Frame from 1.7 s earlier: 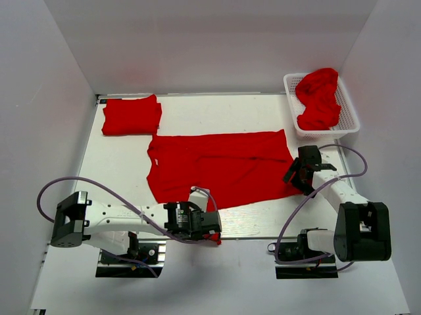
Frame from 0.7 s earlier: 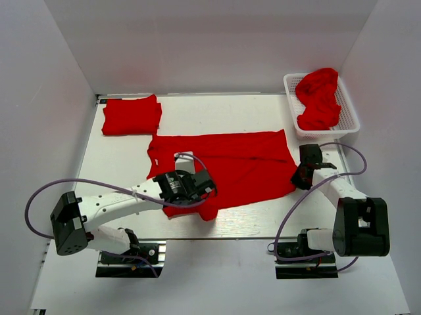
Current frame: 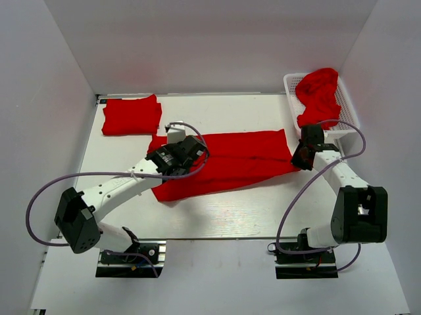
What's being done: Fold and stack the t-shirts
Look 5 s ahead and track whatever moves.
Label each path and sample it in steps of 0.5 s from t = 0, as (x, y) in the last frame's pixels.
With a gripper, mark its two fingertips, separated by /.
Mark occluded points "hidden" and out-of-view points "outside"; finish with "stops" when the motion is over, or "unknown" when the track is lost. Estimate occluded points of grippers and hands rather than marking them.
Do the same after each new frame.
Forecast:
red t-shirt: (219, 163) (220, 160) (219, 158) (219, 157) (218, 156) (218, 156) (224, 154) (228, 155) (220, 163) stops
robot's left gripper: (177, 159)/(177, 159) (171, 147)/(171, 147) (164, 140)/(164, 140) (164, 141)/(164, 141) (153, 140)/(172, 137) (159, 143)/(180, 139) (175, 164)/(194, 161) (193, 133)/(211, 130) (215, 118)/(230, 117) (216, 117)/(232, 115) (199, 110)/(219, 109)
robot's right gripper: (296, 165)/(296, 165) (295, 158)/(295, 158) (291, 148)/(291, 148) (288, 141)/(288, 141) (283, 136)/(289, 137) (265, 134)/(283, 136) (252, 141)/(269, 143) (253, 169)/(271, 173) (204, 203)/(218, 198) (205, 200)/(221, 196) (222, 192)/(241, 190)

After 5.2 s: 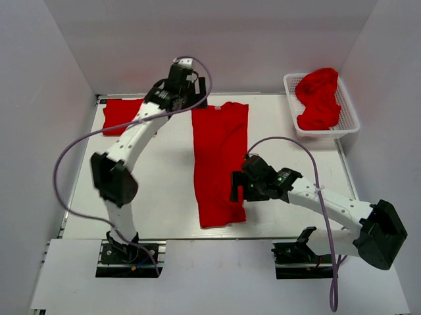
red t-shirt: (221, 163) (221, 163) (221, 163) (221, 163) (221, 163) (223, 175) (224, 163) (223, 156) (223, 153) stops
robot's left gripper: (184, 105)/(206, 104) (187, 208)/(208, 211) (191, 225)/(212, 227) (198, 221)/(212, 222) (210, 222)/(210, 222) (204, 237)/(204, 237) (208, 208)/(208, 208) (204, 178)/(205, 178) (204, 166)/(204, 166) (193, 158)/(207, 157) (181, 150)/(201, 147)
robot's right gripper: (230, 199)/(250, 198) (235, 213)/(255, 212) (234, 214)/(254, 214) (233, 217)/(251, 217) (242, 221)/(242, 221) (246, 239)/(246, 239) (247, 209)/(247, 209) (244, 180)/(244, 180) (243, 166)/(243, 166) (236, 157)/(249, 159) (232, 155)/(250, 155)

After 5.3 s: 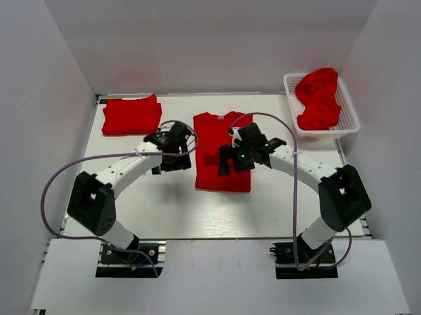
red t-shirt: (223, 152) (223, 152) (223, 152) (223, 152) (223, 152) (223, 152) (220, 159) (220, 159) (216, 156) (215, 154) (215, 152)
robot's left gripper: (161, 172)/(183, 169) (152, 187)/(174, 182) (157, 182)/(179, 178) (176, 180)/(197, 179) (185, 186)/(203, 187) (198, 187)/(201, 187) (196, 194)/(196, 194) (196, 174)/(196, 174) (190, 153)/(190, 153) (190, 139)/(190, 139) (193, 136)/(193, 136)
robot's right gripper: (219, 174)/(235, 170) (207, 168)/(223, 165) (211, 139)/(229, 137) (243, 174)/(263, 175) (245, 186)/(264, 190) (246, 191)/(248, 192) (248, 192)/(248, 192) (252, 182)/(252, 182) (247, 146)/(247, 146) (246, 137)/(246, 137) (245, 138)/(245, 138)

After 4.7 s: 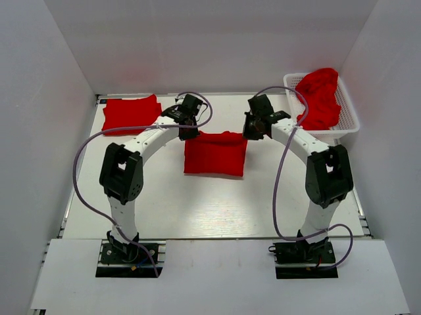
red t-shirt: (215, 154) (214, 152) (214, 152) (214, 151) (214, 151) (211, 146) (195, 127) (171, 106) (153, 99) (140, 99) (133, 108)
robot's left gripper: (191, 137)/(191, 137) (184, 137)/(198, 135) (174, 136)/(194, 133) (181, 148)/(200, 148) (187, 149)/(200, 150) (192, 142)/(192, 142) (183, 112)/(183, 112) (163, 91)/(163, 91) (143, 81)/(143, 81) (129, 82)/(129, 82) (116, 101)/(120, 102)
robot's right gripper: (245, 137)/(245, 137) (238, 137)/(252, 140) (236, 133)/(254, 135) (242, 152)/(260, 153) (245, 152)/(263, 154) (248, 150)/(267, 152) (252, 154)/(271, 157) (253, 149)/(273, 152) (252, 146)/(272, 149) (250, 143)/(269, 146) (249, 140)/(268, 143)

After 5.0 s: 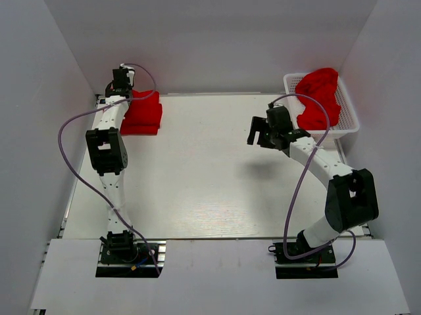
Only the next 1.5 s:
robot's left gripper: (118, 101)/(119, 101) (92, 99)/(112, 99) (121, 106)/(143, 103) (174, 172)/(195, 173)
robot's right gripper: (249, 140)/(268, 143) (248, 139)/(267, 142) (252, 141)/(272, 146) (260, 166)/(280, 171)

